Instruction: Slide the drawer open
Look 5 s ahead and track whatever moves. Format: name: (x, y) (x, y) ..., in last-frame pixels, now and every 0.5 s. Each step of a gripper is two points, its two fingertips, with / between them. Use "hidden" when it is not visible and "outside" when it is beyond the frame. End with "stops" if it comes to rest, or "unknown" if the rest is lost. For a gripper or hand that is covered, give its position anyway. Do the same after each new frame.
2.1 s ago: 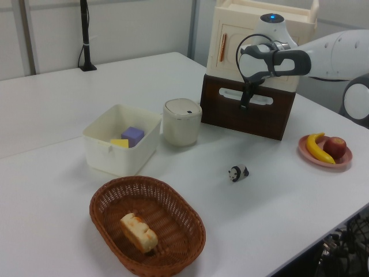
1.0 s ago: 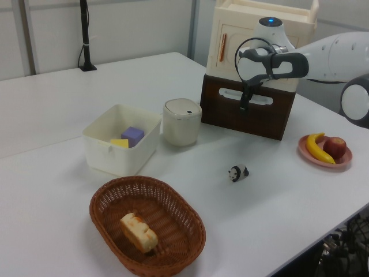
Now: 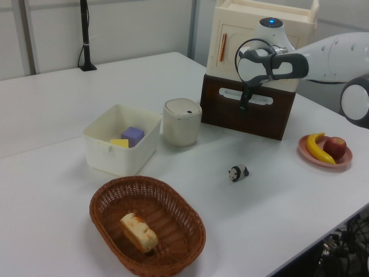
gripper: (248, 97)/(242, 110) (247, 97)/(242, 109) (247, 97)/(241, 109) (246, 97)/(240, 109) (246, 96)/(240, 108) (246, 96)/(240, 108) (244, 98)/(240, 105) (243, 99)/(240, 104) (242, 101)/(241, 103) (242, 101)/(241, 103) (241, 104)/(240, 106)

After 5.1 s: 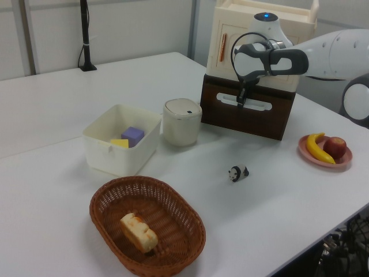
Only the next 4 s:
gripper: (241, 105)/(240, 107) (240, 110)/(240, 111) (240, 114)/(239, 116) (239, 117)/(239, 118) (243, 117)/(240, 126) (242, 116)/(238, 124) (235, 96)/(230, 105) (235, 90)/(219, 101) (245, 89)/(222, 95)

